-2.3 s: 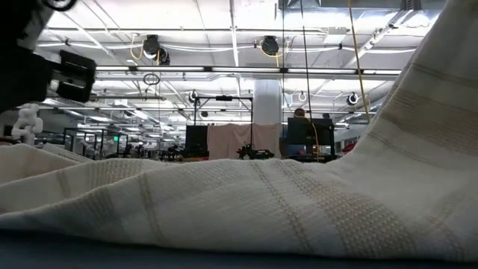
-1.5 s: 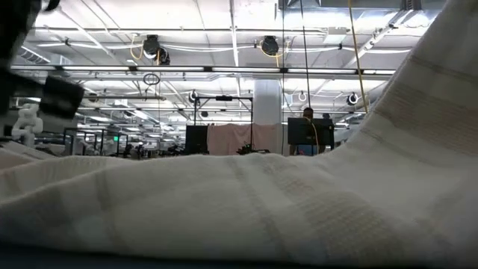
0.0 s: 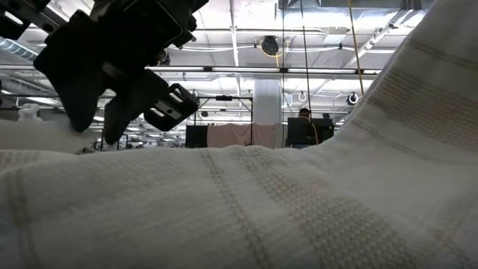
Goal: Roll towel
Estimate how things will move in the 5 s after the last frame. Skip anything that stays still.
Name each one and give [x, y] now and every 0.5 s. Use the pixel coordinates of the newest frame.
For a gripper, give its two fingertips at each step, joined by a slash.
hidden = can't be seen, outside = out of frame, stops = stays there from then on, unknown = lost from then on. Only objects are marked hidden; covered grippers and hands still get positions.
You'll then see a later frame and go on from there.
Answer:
cream striped towel: [275, 183] [275, 183] [275, 183] [275, 183] [275, 183] [275, 183] [275, 183] [275, 183] [271, 175] [262, 156] [252, 137]
robot's left gripper: [110, 138]/[83, 125] [139, 67]/[103, 39] [112, 108]/[57, 88] [98, 140]/[73, 135] [114, 177]/[103, 176] [157, 173]/[130, 172] [150, 174]/[103, 168] [143, 188]/[89, 183] [137, 189]/[104, 185] [107, 182]/[105, 181] [80, 52]/[79, 52]

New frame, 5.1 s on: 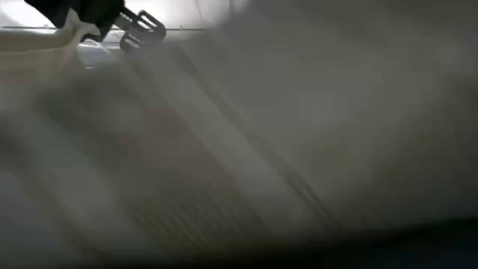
cream striped towel: [250, 133] [275, 94] [269, 96] [269, 116] [269, 126] [269, 143] [269, 146] [267, 153] [266, 160] [263, 167] [259, 174]
robot's left gripper: [76, 35]/[75, 34] outside outside [63, 61]/[63, 61] [83, 81]/[83, 81] [93, 109]/[92, 108] [105, 109]/[104, 109] [108, 119]/[108, 119] [115, 116]/[115, 116] [121, 127]/[121, 127] [127, 128]/[127, 128]
robot's right gripper: outside outside outside outside outside outside outside outside [464, 129]/[464, 129] [465, 129]/[465, 128] [473, 124]/[477, 121]

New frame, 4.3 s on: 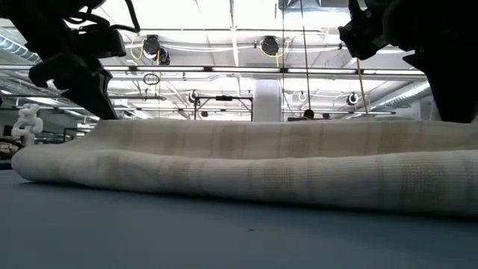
cream striped towel: [265, 164] [260, 171] [258, 176] [258, 176] [258, 176] [258, 176] [260, 178] stops
robot's left gripper: [117, 123]/[116, 123] [123, 128]/[123, 128] [135, 125]/[135, 125] [135, 125]/[135, 125] [135, 125]/[135, 125] [135, 125]/[135, 125] [138, 123]/[137, 124] [148, 97]/[146, 96] [144, 172]/[142, 173] [165, 108]/[164, 106] [138, 140]/[132, 136]
robot's right gripper: [461, 130]/[461, 130] [472, 129]/[473, 126] [466, 59]/[475, 60] [366, 72]/[379, 77] [410, 53]/[422, 60] [399, 134]/[419, 145] [443, 125]/[470, 139] [390, 75]/[410, 97] [292, 63]/[297, 72] [292, 181]/[292, 181] [275, 119]/[275, 119]

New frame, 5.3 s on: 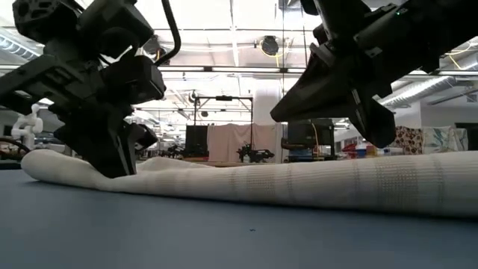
cream striped towel: [263, 182] [257, 182] [253, 181] [243, 179] [246, 179] [262, 180] [278, 180] [288, 180] [288, 180] [299, 181] [299, 181]
robot's left gripper: [119, 196]/[113, 195] [134, 120]/[129, 117] [99, 172]/[95, 172] [80, 112]/[78, 109] [84, 142]/[86, 141] [109, 181]/[112, 181] [184, 165]/[187, 165] [176, 120]/[178, 119] [140, 164]/[139, 163] [189, 164]/[189, 164] [165, 130]/[165, 129]
robot's right gripper: [273, 115]/[273, 115] [248, 97]/[248, 97] [228, 166]/[228, 166] [229, 76]/[229, 76] [265, 42]/[265, 42] [270, 71]/[270, 71] [277, 70]/[277, 70] [271, 59]/[271, 59] [257, 67]/[257, 67] [262, 67]/[262, 67] [242, 119]/[242, 119]

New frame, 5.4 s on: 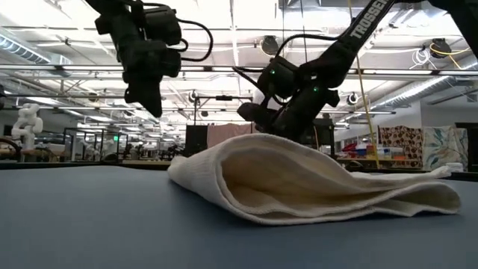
cream striped towel: [299, 181] [313, 182] [317, 183] [315, 183] [311, 181] stops
robot's left gripper: [158, 117]/[159, 114] [157, 122]/[159, 120] [183, 111]/[184, 109] [195, 102]/[197, 99] [196, 99]/[199, 97] [196, 96]/[199, 93] [185, 87]/[186, 83] [201, 55]/[200, 51] [220, 62]/[219, 59] [227, 49]/[226, 47] [261, 34]/[261, 30]
robot's right gripper: [250, 174]/[250, 174] [301, 175]/[301, 175] [300, 141]/[300, 141] [279, 168]/[279, 168] [269, 174]/[269, 174] [244, 148]/[244, 148] [254, 117]/[254, 117] [311, 61]/[311, 61] [315, 54]/[315, 54] [301, 51]/[301, 51] [331, 91]/[327, 93]

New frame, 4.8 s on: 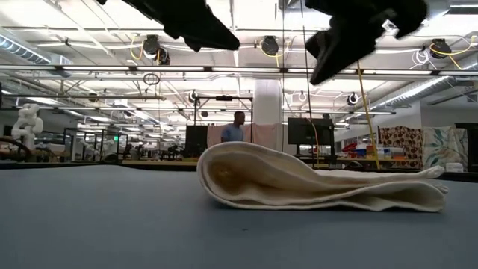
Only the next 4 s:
robot's left gripper: [239, 43]/[237, 40] [267, 50]/[268, 40] [241, 28]/[235, 5] [222, 65]/[182, 55] [227, 123]/[187, 165] [236, 128]/[192, 171] [243, 136]/[197, 180] [239, 154]/[213, 177] [227, 181]/[225, 183]
robot's right gripper: [312, 79]/[311, 80] [363, 92]/[355, 97] [428, 66]/[410, 77] outside/[455, 71] [455, 66]/[429, 77] [449, 67]/[426, 78] [442, 65]/[421, 76] [441, 65]/[420, 76] [463, 95]/[435, 103]

